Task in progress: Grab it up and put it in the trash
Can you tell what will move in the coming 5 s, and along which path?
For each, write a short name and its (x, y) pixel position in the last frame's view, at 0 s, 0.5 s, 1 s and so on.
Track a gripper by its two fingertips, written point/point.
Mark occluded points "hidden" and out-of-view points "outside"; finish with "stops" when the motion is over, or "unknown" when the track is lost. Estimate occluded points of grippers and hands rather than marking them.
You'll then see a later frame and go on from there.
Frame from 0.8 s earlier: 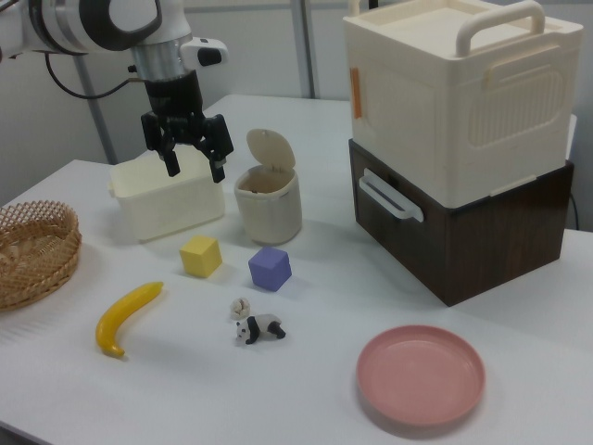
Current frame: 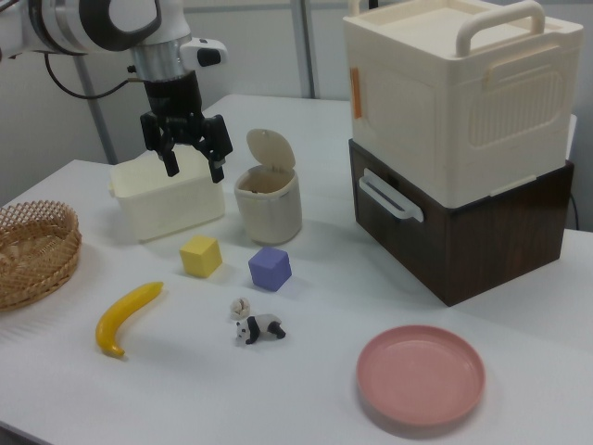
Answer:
crumpled white paper ball: (240, 309) (240, 309) (240, 309) (240, 309) (240, 309) (240, 309) (240, 309) (240, 308) (241, 307) (245, 277) (251, 227)
black robot gripper: (174, 174)/(218, 181) (177, 179)/(222, 185) (180, 184)/(226, 189) (182, 189)/(231, 193) (191, 233)/(237, 233) (202, 267)/(246, 267) (214, 298)/(255, 299) (223, 303)/(251, 303) (233, 308)/(248, 308) (240, 280)/(250, 279) (246, 229)/(257, 228)

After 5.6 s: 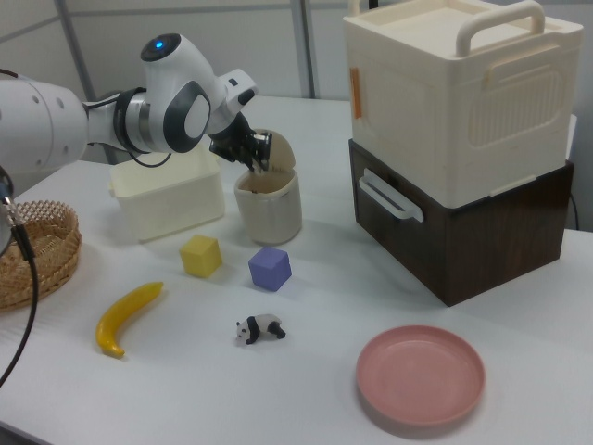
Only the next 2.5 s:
black robot gripper: (254, 172)/(265, 170) (240, 172)/(256, 170) (226, 172)/(247, 170) (210, 173)/(237, 173) (192, 181)/(227, 183) (176, 187)/(218, 192)

